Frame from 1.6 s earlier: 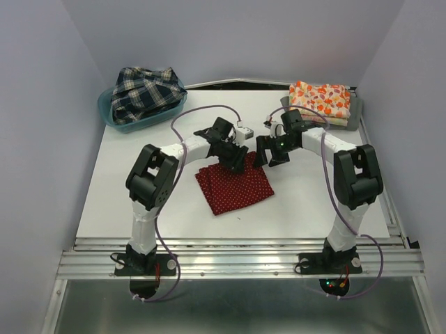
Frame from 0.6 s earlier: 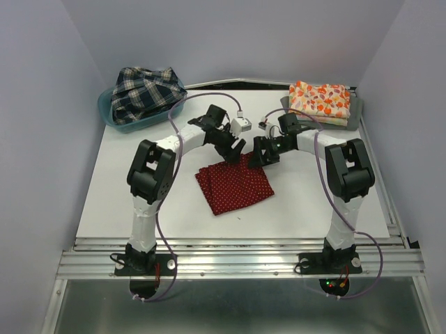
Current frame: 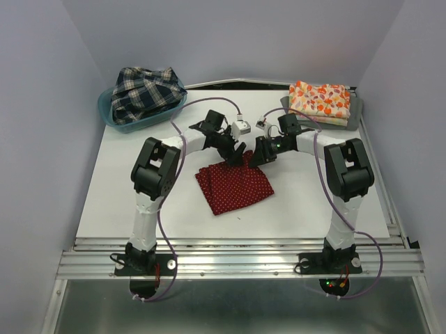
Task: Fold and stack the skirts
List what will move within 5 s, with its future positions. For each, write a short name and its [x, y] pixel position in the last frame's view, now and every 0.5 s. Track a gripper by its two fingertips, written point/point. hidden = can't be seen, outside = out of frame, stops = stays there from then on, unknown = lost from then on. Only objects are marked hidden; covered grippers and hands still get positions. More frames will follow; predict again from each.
robot's left gripper: [236, 152]/[243, 164] [235, 156]/[242, 169] [230, 135]/[235, 156] [235, 144]/[230, 163] [246, 154]/[237, 172] [249, 154]/[241, 169] [244, 162]/[242, 165] [240, 165]/[240, 165] [240, 163]/[239, 164] [239, 160]/[238, 161] [239, 159]/[239, 160]
robot's right gripper: [247, 166]/[250, 165] [246, 165]/[248, 164] [246, 166]/[248, 164] [246, 165]/[248, 164] [245, 165]/[247, 164] [242, 166]/[244, 164] [241, 165]/[243, 163] [251, 159]/[261, 155] [252, 176]/[261, 174] [246, 184]/[253, 182] [246, 186]/[249, 186]

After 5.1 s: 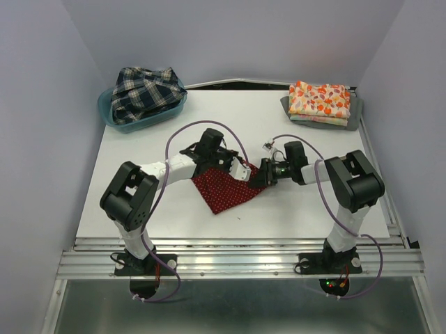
red polka-dot skirt: [228, 183] [243, 153] [259, 124] [272, 104] [289, 96] [297, 90] [305, 89] [312, 100] [311, 102] [311, 101] [318, 103]
robot's left gripper: [239, 159]/[239, 159] [235, 120]/[239, 143] [216, 136]/[230, 154] [212, 148]/[227, 165] [213, 150]/[228, 167] [214, 151]/[229, 168] stops
robot's right gripper: [247, 186]/[248, 186] [252, 165]/[252, 165] [272, 128]/[272, 128] [286, 104]/[286, 103] [294, 93]/[294, 93] [305, 85]/[305, 84] [318, 84]/[318, 84] [326, 103]/[327, 103] [331, 105]/[338, 107] [336, 99]/[336, 99] [345, 107]/[345, 107]

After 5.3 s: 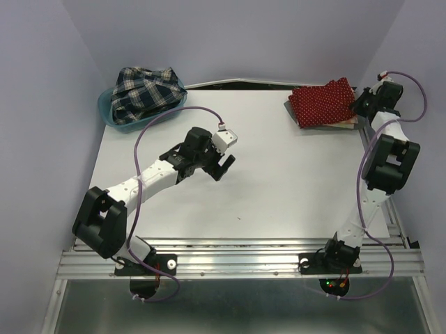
navy plaid skirt: [145, 93] [145, 93] [145, 93] [145, 93] [145, 93] [146, 88] [148, 75] [159, 79] [201, 173] [217, 199] [220, 188]
robot's left gripper: [212, 154]/[227, 171] [212, 154]/[227, 170] [208, 152]/[224, 167] [145, 86]/[169, 94] [139, 99]/[158, 107] [145, 99]/[151, 101] [143, 64]/[143, 64] outside [227, 150]/[227, 150] [243, 119]/[243, 119] [239, 203]/[240, 227]
robot's right gripper: [353, 106]/[353, 106] [361, 100]/[361, 100] [351, 104]/[369, 112] [359, 96]/[385, 98] [327, 134]/[348, 135] [325, 138]/[345, 139] [325, 137]/[344, 138] [324, 128]/[343, 129] [319, 133]/[336, 132] [318, 133]/[334, 134] [312, 150]/[326, 150]

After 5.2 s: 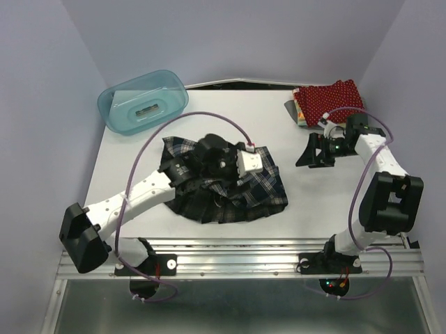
navy plaid skirt: [222, 183] [222, 183] [222, 183] [224, 184] [227, 172] [237, 83] [238, 106] [238, 135] [238, 154] stops
robot's left gripper: [248, 167]/[252, 191] [210, 114]/[224, 127] [214, 134]/[226, 145] [230, 144]/[236, 154] [231, 140]/[231, 140] [201, 68]/[201, 69] [194, 172]/[197, 192] [206, 168]/[214, 189] [205, 182]/[212, 200] [206, 187]/[212, 206] [205, 190]/[208, 196]
robot's right gripper: [296, 164]/[308, 166] [271, 176]/[280, 177] [276, 186]/[276, 186] [283, 196]/[283, 196] [289, 178]/[289, 178] [312, 76]/[312, 76] [292, 183]/[301, 177] [297, 176]/[306, 169] [296, 176]/[300, 173] [298, 186]/[302, 183] [303, 179]/[303, 179]

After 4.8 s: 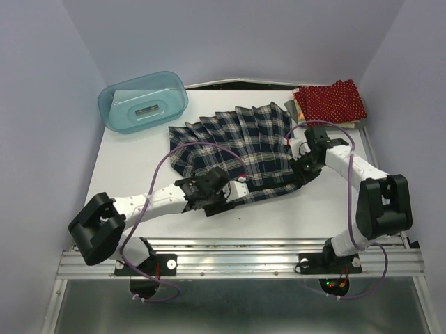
navy plaid skirt: [237, 154] [240, 148] [246, 127] [252, 124] [243, 114] [241, 109] [237, 122] [237, 154] [239, 169] [240, 170] [235, 173]
robot's left gripper: [210, 189]/[216, 206] [201, 182]/[201, 182] [187, 106]/[187, 106] [182, 85]/[182, 85] [186, 57]/[186, 57] [182, 38]/[182, 38] [189, 151]/[189, 151] [184, 187]/[186, 195] [180, 154]/[189, 169] [190, 143]/[196, 148] [183, 151]/[184, 152]
robot's right gripper: [298, 185]/[301, 182] [306, 175]/[306, 175] [317, 100]/[317, 100] [328, 73]/[328, 73] [307, 54]/[307, 54] [313, 33]/[313, 33] [295, 150]/[295, 150] [295, 191]/[304, 179] [299, 161]/[311, 143] [294, 159]/[301, 149] [289, 186]/[293, 179]

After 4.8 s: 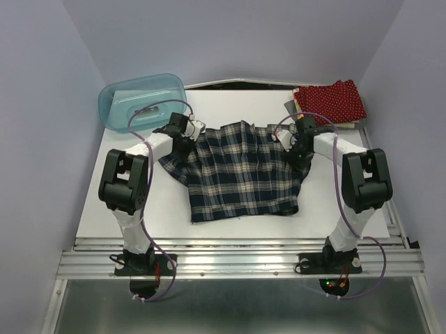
navy plaid skirt: [240, 170] [226, 177] [226, 180] [227, 184] [231, 196] [232, 200] [232, 199] [232, 199] [232, 197] [233, 192] [234, 177]
robot's left gripper: [184, 158]/[186, 159] [197, 125]/[204, 129] [186, 118]/[196, 126] [191, 151]/[200, 157] [236, 145]/[242, 152] [222, 126]/[230, 135] [207, 123]/[213, 134] [201, 125]/[207, 135] [196, 130]/[202, 140] [200, 139]/[200, 139] [197, 121]/[197, 121]
robot's right gripper: [295, 171]/[299, 165] [267, 210]/[269, 200] [261, 167]/[266, 158] [271, 189]/[273, 185] [249, 210]/[252, 203] [274, 119]/[286, 106] [261, 132]/[271, 117] [255, 134]/[261, 118] [257, 131]/[257, 131] [260, 113]/[260, 113] [263, 97]/[263, 97]

